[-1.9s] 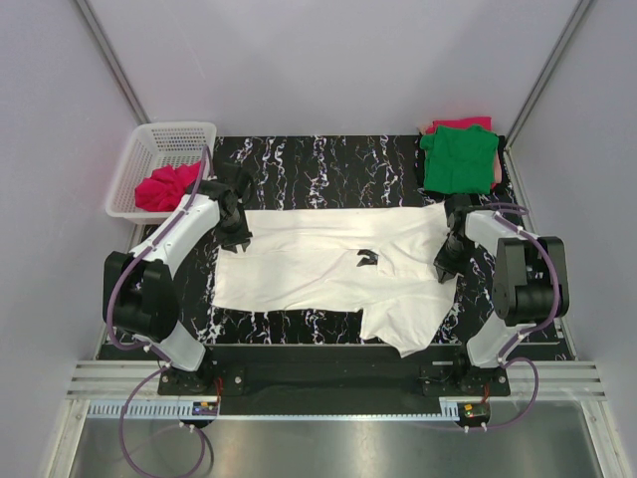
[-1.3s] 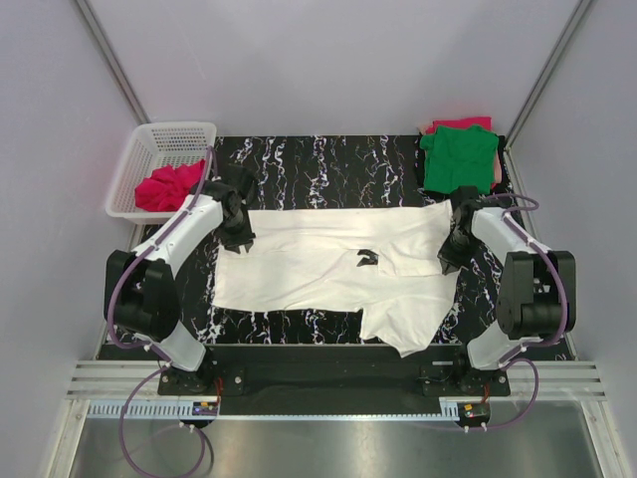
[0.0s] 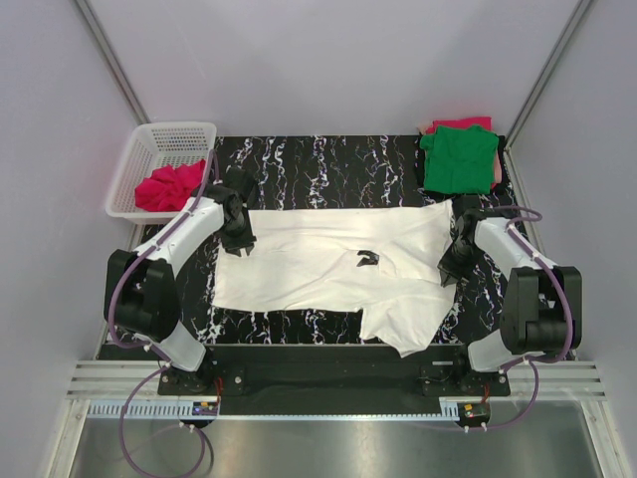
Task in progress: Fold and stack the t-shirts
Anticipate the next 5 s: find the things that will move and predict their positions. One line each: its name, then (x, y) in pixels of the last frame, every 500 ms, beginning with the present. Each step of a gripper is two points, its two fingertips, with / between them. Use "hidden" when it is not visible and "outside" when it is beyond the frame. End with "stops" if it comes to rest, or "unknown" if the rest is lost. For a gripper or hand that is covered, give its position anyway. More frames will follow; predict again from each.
robot's left gripper: (241, 255)/(247, 253) (242, 255)/(248, 254) (242, 255)/(248, 253) (242, 254)/(248, 253) (228, 294)/(236, 292) (224, 290)/(236, 285) (251, 228)/(251, 228) (251, 208)/(251, 208) (251, 217)/(251, 217) (247, 221)/(247, 221) (245, 217)/(245, 217)
robot's right gripper: (444, 284)/(444, 284) (440, 286)/(440, 286) (439, 290)/(439, 290) (442, 275)/(452, 281) (438, 291)/(447, 296) (431, 297)/(439, 302) (429, 224)/(429, 224) (432, 205)/(432, 205) (435, 211)/(435, 211) (437, 216)/(437, 216) (436, 206)/(436, 206)

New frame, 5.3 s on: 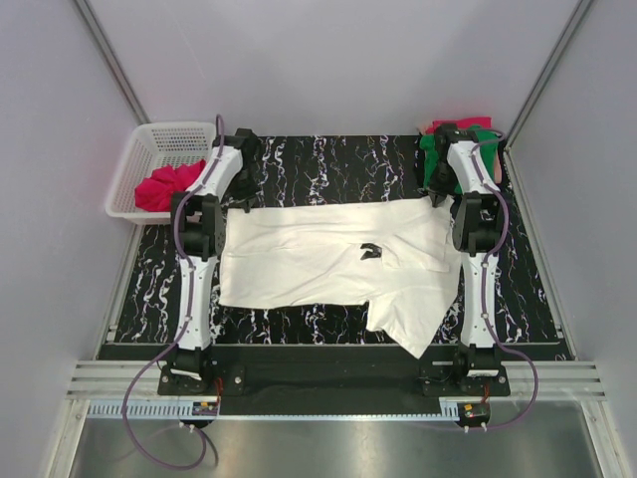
robot's left gripper: (246, 212)/(246, 212) (242, 204)/(242, 204) (232, 208)/(238, 205) (236, 216)/(238, 216) (239, 218)/(239, 218) (239, 211)/(239, 211) (235, 206)/(235, 206) (233, 210)/(237, 208) (211, 258)/(223, 252) (214, 289)/(228, 283) (217, 304)/(230, 297)
robot's right gripper: (435, 205)/(435, 205) (433, 203)/(433, 203) (431, 204)/(431, 204) (431, 205)/(431, 205) (430, 207)/(430, 207) (429, 203)/(429, 203) (433, 198)/(433, 198) (434, 198)/(437, 199) (437, 229)/(442, 231) (429, 290)/(438, 296) (424, 304)/(434, 310)

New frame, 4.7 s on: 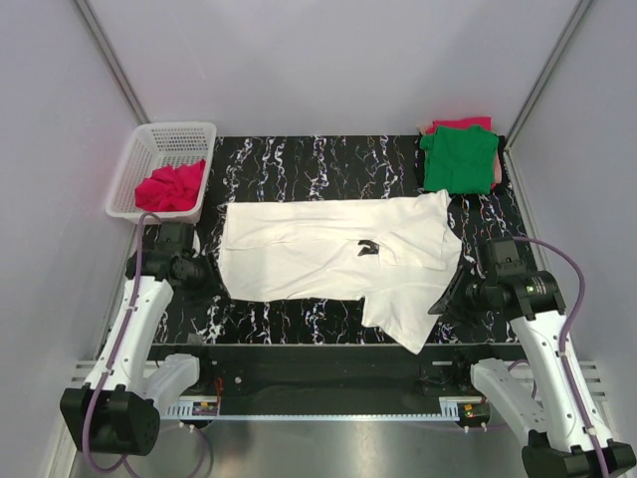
robot's left gripper: (215, 302)/(228, 295) (218, 302)/(231, 295) (218, 298)/(231, 291) (217, 295)/(230, 288) (220, 287)/(233, 279) (248, 230)/(248, 230) (254, 213)/(259, 211) (258, 212)/(265, 210) (259, 212)/(266, 209) (258, 218)/(260, 217) (255, 217)/(255, 217)
robot's right gripper: (429, 309)/(438, 315) (417, 300)/(425, 307) (433, 302)/(444, 308) (427, 311)/(438, 318) (416, 273)/(428, 279) (411, 240)/(411, 240) (398, 209)/(404, 211) (401, 203)/(411, 206) (398, 204)/(409, 208) (402, 206)/(403, 207) (398, 203)/(398, 203)

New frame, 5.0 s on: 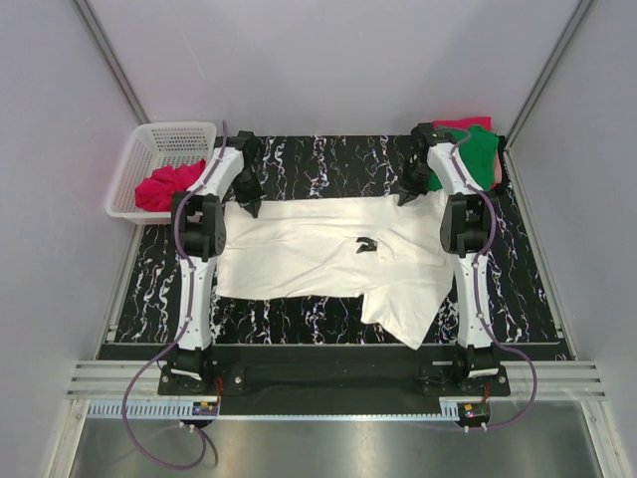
robot's left gripper: (255, 217)/(255, 217) (246, 214)/(246, 214) (247, 212)/(255, 208) (249, 202)/(260, 196) (234, 260)/(246, 254) (232, 283)/(244, 275) (230, 287)/(243, 278) (233, 289)/(246, 279) (231, 294)/(244, 286) (226, 298)/(242, 287) (218, 289)/(233, 277)
robot's right gripper: (399, 204)/(399, 204) (392, 202)/(392, 202) (388, 198)/(393, 199) (399, 155)/(410, 159) (390, 242)/(400, 247) (404, 265)/(414, 270) (409, 317)/(420, 322) (403, 315)/(414, 322) (405, 311)/(416, 319) (410, 324)/(420, 332) (404, 321)/(415, 330)

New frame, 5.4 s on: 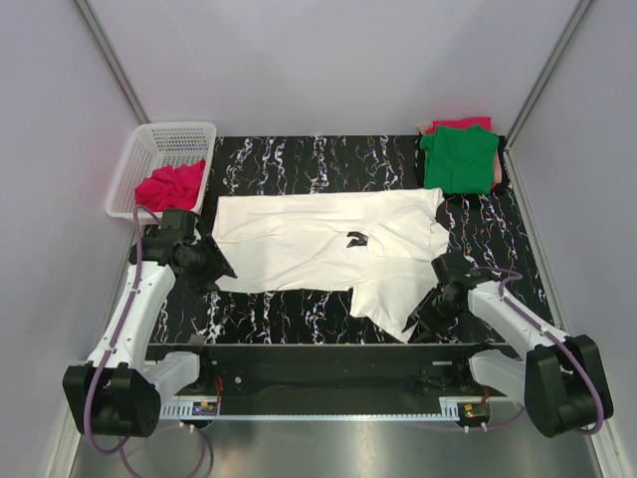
robot's right gripper: (403, 330)/(414, 340) (403, 334)/(413, 344) (402, 330)/(410, 339) (399, 328)/(408, 337) (400, 330)/(410, 339) (401, 337)/(411, 346) (400, 338)/(409, 347) (398, 337)/(405, 344) (397, 336)/(399, 338) (400, 334)/(400, 334) (397, 309)/(397, 309)

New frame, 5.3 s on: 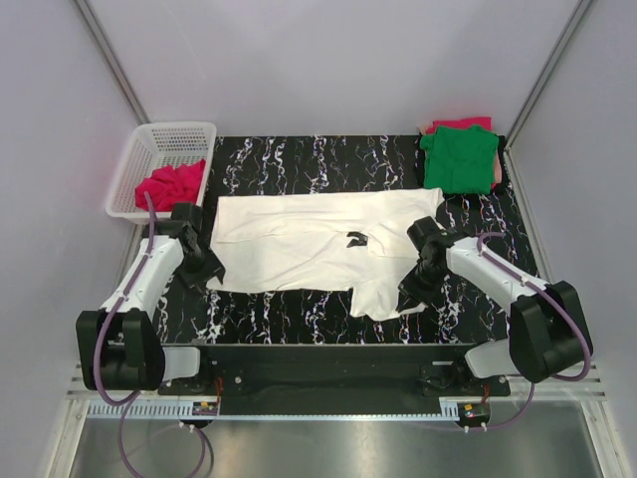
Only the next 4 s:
robot's left gripper: (203, 294)/(219, 283) (200, 303)/(215, 292) (202, 300)/(216, 289) (203, 299)/(216, 289) (205, 294)/(215, 286) (209, 290)/(212, 288) (211, 288)/(211, 288) (207, 283)/(207, 283) (204, 272)/(204, 272)
robot's right gripper: (398, 310)/(398, 310) (398, 302)/(398, 302) (399, 303)/(399, 303) (399, 302)/(399, 302) (399, 302)/(399, 302) (399, 302)/(399, 302) (399, 302)/(399, 302) (402, 291)/(402, 291) (409, 277)/(409, 277)

